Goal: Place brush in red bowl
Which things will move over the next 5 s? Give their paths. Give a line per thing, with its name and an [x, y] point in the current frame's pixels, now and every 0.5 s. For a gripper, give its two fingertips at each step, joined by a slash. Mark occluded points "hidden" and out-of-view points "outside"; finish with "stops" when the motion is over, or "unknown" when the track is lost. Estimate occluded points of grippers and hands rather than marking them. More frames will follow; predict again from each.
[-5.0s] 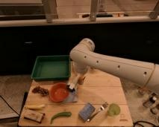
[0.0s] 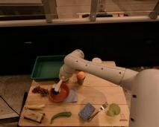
white brush with black bristles: [58, 87] [58, 87] [58, 88] [58, 88] [58, 88] [58, 89] [59, 89] [59, 89] stops
robot's right gripper: [62, 81]/[61, 81] [62, 82]/[61, 81] [62, 83]/[61, 82] [63, 83]/[61, 83] [63, 84]/[62, 83] [63, 84]/[62, 83] stops

